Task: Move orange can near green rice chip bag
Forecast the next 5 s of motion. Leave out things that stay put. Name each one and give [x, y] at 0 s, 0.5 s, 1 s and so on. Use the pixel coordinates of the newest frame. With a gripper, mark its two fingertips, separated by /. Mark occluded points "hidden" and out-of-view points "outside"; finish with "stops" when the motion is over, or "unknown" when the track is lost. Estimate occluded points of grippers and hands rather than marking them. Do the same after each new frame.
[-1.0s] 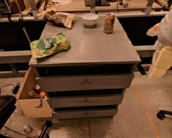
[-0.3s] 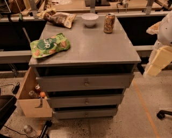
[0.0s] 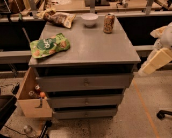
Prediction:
robot gripper: [140, 73]/[141, 69] [135, 63]/[137, 59] [127, 43]/[131, 40] [125, 38]/[128, 35] [122, 33]/[125, 31] [118, 28]/[120, 26] [108, 25]/[111, 23] [104, 23]/[107, 21] [102, 23]/[106, 20] [103, 22]/[106, 19] [103, 20]/[106, 17]

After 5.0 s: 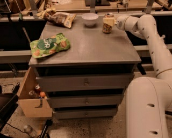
orange soda can: [108, 23] [108, 21] [108, 19] [107, 17] [105, 13] [100, 14] [89, 24] [80, 34] [74, 41] [73, 45] [72, 45]
robot gripper: [103, 20]/[106, 17] [103, 19]/[106, 15] [103, 17]/[106, 14] [102, 14]/[105, 11] [100, 10]/[103, 6] [95, 12]/[98, 7] [84, 23]/[88, 18] [75, 33]/[78, 27] [70, 41]/[73, 34] [69, 44]/[72, 37] [68, 44]/[71, 37]

